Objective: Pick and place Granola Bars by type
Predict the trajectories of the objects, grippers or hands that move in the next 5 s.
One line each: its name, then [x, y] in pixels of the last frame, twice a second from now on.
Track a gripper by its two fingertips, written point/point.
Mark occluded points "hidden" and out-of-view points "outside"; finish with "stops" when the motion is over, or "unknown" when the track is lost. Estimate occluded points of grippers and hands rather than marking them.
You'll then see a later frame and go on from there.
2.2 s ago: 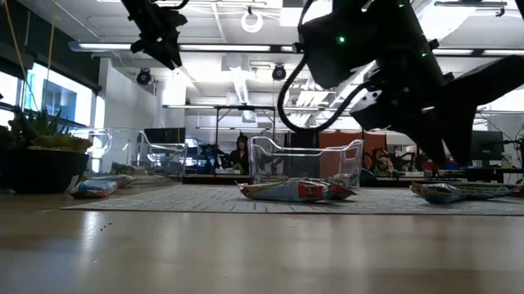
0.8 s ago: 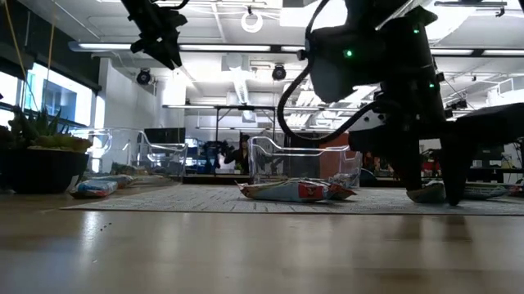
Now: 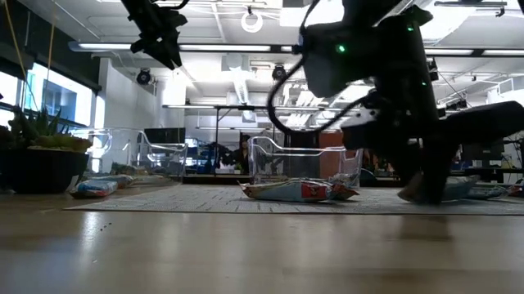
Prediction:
blue granola bar: [438, 189] [359, 145] [265, 116] [165, 94] [161, 124] [156, 156] [141, 175] stops
robot's left gripper: [174, 69]/[180, 66] [174, 69]/[180, 66] [174, 69]/[180, 66] [175, 68]/[182, 65] [179, 65]/[185, 63] [179, 65]/[185, 63] [176, 67]/[182, 64] [186, 70]/[191, 67] [180, 91]/[183, 91] [196, 70]/[196, 63] [203, 68]/[199, 60]
robot's right gripper: [439, 200]/[424, 198] [361, 158]/[358, 158] [178, 43]/[179, 43] [168, 62]/[170, 64] [153, 106]/[156, 107] [154, 120]/[162, 123] [137, 86]/[146, 94] [207, 35]/[210, 45] outside/[274, 11] [295, 30]/[294, 43] [319, 59]/[315, 72]

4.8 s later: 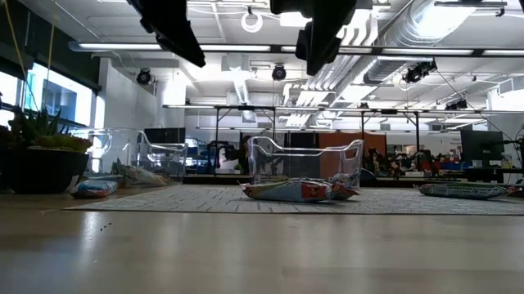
green and red granola bar: [468, 191] [468, 191] [468, 191] [468, 191] [468, 191] [470, 189] [475, 181] [474, 132] [470, 38] hidden hidden
robot's left gripper: [204, 64]/[204, 59] [238, 108]/[234, 103] [270, 162]/[267, 164] [251, 150]/[247, 152] [252, 149]/[248, 152] [253, 148]/[249, 151] stops
robot's right gripper: [315, 58]/[312, 72] [346, 52]/[340, 65] [346, 31]/[344, 39] [404, 110]/[407, 110] [452, 150]/[455, 146] [465, 192]/[468, 187] [479, 197]/[480, 194] [457, 143]/[458, 143] outside outside outside

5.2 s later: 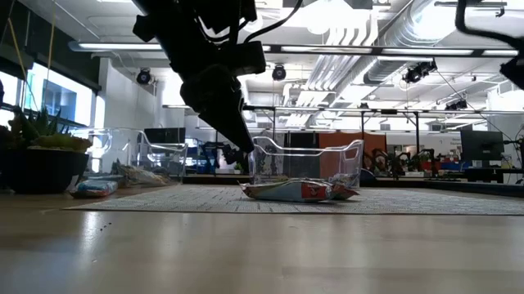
blue and red granola bar: [94, 189] [94, 189] [94, 189] [94, 189] [94, 189] [98, 189] [124, 189] [137, 186] [164, 164] [219, 125] hidden
pale blue and red granola bar: [290, 191] [290, 191] [290, 191] [290, 191] [290, 191] [290, 191] [291, 191] [300, 191] stops
robot's left gripper: [252, 148]/[252, 149] [256, 150]/[253, 149] [276, 152]/[273, 151] [237, 174]/[228, 176] [136, 158]/[118, 158] [105, 184]/[79, 185] [136, 189]/[114, 194] [138, 191]/[123, 195] [164, 164]/[162, 164] [226, 109]/[226, 109] outside
robot's right gripper: outside outside [368, 32]/[371, 35] [325, 43]/[329, 46] [322, 51]/[326, 54] [324, 52]/[327, 55] [323, 51]/[327, 55] [323, 51]/[327, 55] [327, 52]/[329, 57] [348, 57]/[345, 64] [316, 46]/[314, 47]

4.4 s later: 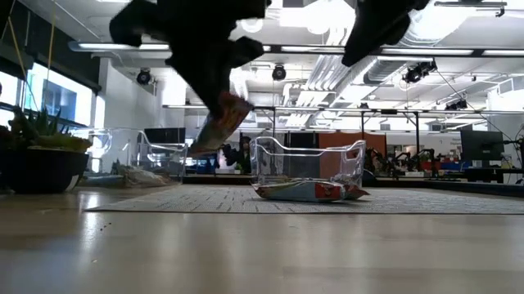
blue and red granola bar: [219, 125] hidden hidden hidden hidden hidden hidden hidden [487, 20] hidden hidden
robot's left gripper: [221, 117]/[221, 117] outside outside outside outside outside outside outside outside stops
robot's right gripper: [348, 56]/[347, 64] [322, 53]/[320, 53] outside outside outside outside outside outside outside outside outside

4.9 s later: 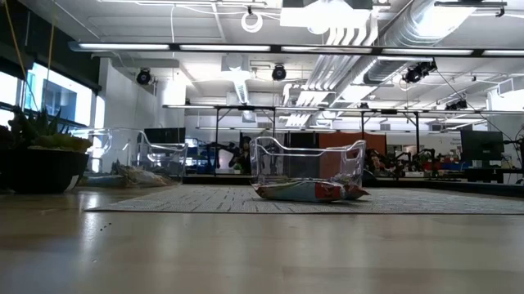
robot's left gripper: outside outside [244, 35]/[236, 25] [227, 105]/[220, 102] [195, 62]/[189, 56] [186, 60]/[183, 56] stops
robot's right gripper: outside outside outside outside [310, 77]/[313, 77] [310, 152]/[321, 152] [315, 179]/[327, 176] [316, 192]/[330, 189] [316, 199]/[324, 197] [322, 93]/[326, 98] outside

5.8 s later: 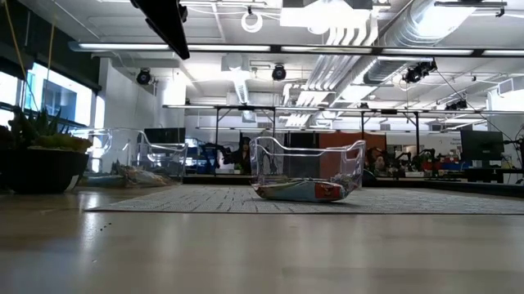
pale blue and red granola bar: [300, 191] [300, 191] [300, 191] [300, 191] [300, 191] [300, 191] [300, 191] [300, 191] [306, 172] [344, 69] [367, 8]
robot's right gripper: outside outside outside outside outside [321, 30]/[324, 41] [313, 123]/[318, 129] [280, 172]/[290, 171] [288, 206]/[296, 202] [286, 153]/[288, 155] outside

